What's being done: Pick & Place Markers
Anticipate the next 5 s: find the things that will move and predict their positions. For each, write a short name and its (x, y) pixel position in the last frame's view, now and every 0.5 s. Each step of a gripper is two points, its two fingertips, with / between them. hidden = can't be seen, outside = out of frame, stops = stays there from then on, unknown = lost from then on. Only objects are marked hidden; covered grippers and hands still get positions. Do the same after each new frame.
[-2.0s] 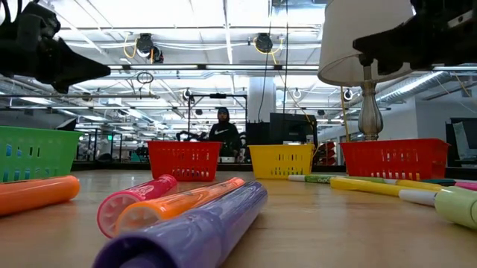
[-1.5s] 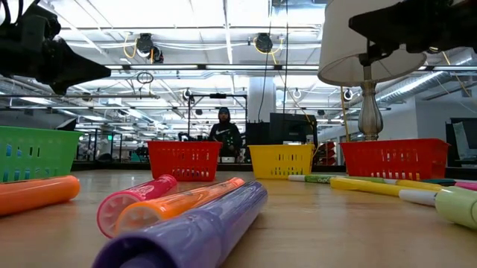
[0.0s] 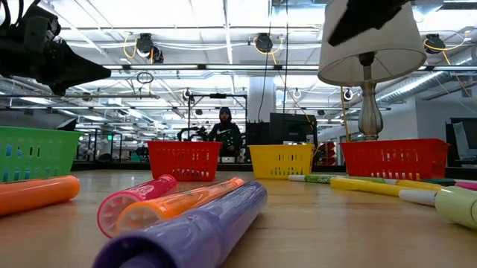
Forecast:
yellow marker: (375, 188) (375, 188) (375, 188) (375, 188) (365, 186) (360, 186) (350, 187) (336, 187) (325, 187) (319, 187) (319, 187)
robot's right gripper: (332, 44)/(332, 44) (354, 115)/(354, 115) (322, 115)/(323, 117) (334, 155)/(342, 158) (339, 180)/(348, 179) (339, 181)/(347, 179) (340, 222)/(343, 217) (309, 207)/(310, 206) (292, 184)/(292, 184) (274, 135)/(274, 135) (262, 182)/(269, 184)

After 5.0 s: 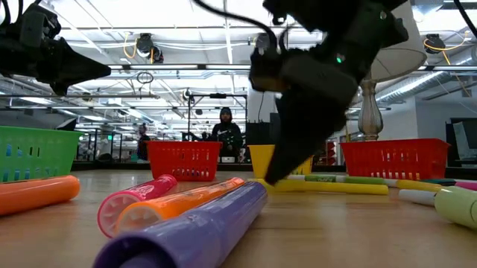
yellow marker: (319, 187) (316, 186) (306, 148) (296, 111) (290, 88) hidden hidden hidden hidden hidden hidden
robot's right gripper: (262, 182)/(269, 184) (291, 231)/(291, 229) (258, 155)/(259, 155) (253, 56)/(254, 57) (267, 106)/(265, 105) (265, 141)/(263, 140) (266, 152)/(259, 146) (268, 36)/(266, 36) outside outside (368, 47)/(368, 47)

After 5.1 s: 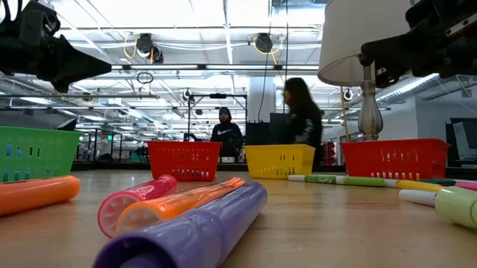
white marker with teal cap: (458, 183) (458, 183) (458, 183) (458, 183) (458, 183) (457, 183) (449, 170) (411, 106) (398, 102) (397, 118) (389, 121)
robot's right gripper: (365, 46)/(365, 46) (385, 73)/(385, 73) (467, 116)/(466, 117) outside outside outside outside (422, 97)/(420, 97) (417, 107)/(416, 107) (402, 118)/(400, 118) (404, 122)/(400, 121)

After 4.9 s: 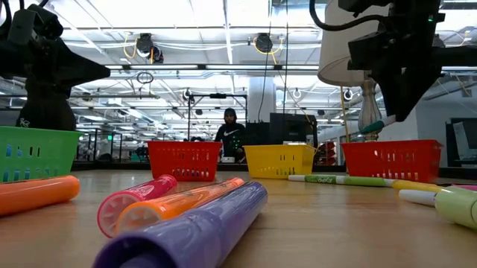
robot's left gripper: (110, 73)/(110, 71) (110, 73)/(110, 71) (110, 73)/(110, 71) (110, 73)/(110, 71) (111, 76)/(111, 74) (111, 76)/(111, 75) (114, 27)/(114, 27) outside (169, 44)/(165, 42) (32, 74)/(24, 71) outside
robot's right gripper: (400, 121)/(396, 121) (411, 122)/(401, 120) (386, 44)/(378, 47) outside outside (401, 4)/(400, 4) (401, 1)/(401, 1) outside outside outside outside

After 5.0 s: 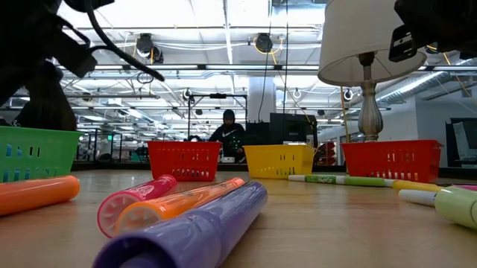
orange highlighter: (34, 194) (34, 194) (34, 194) (34, 194) (34, 194) (34, 194) (34, 194) (34, 194) (34, 194) (11, 194) (6, 174)
robot's left gripper: outside (12, 133)/outside (23, 134)/outside outside outside (15, 152)/(3, 152) (29, 144)/outside (126, 82)/(87, 78) (95, 142)/(2, 154) (37, 202)/outside outside
robot's right gripper: outside outside outside (401, 0)/(401, 0) (400, 1)/(400, 1) (397, 6)/(397, 6) stops

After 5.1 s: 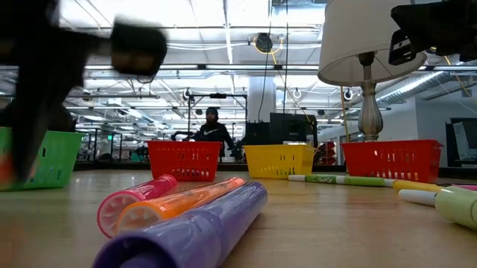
orange highlighter: (6, 169) (55, 64) (46, 86) (27, 136) (21, 160) (16, 176) stops
robot's left gripper: (29, 168)/outside (100, 19)/(90, 17) (45, 107)/(33, 107) (14, 143)/outside (73, 50)/(24, 32) outside (113, 29)/(113, 28) (110, 64)/(109, 64) (111, 69)/(111, 69) stops
robot's right gripper: (397, 5)/(397, 5) (397, 5)/(397, 5) (397, 5)/(397, 5) (397, 5)/(397, 5) (397, 5)/(397, 5) (397, 9)/(397, 9) (383, 25)/(383, 25) (369, 56)/(369, 56) (364, 49)/(364, 49) (333, 46)/(333, 46) outside

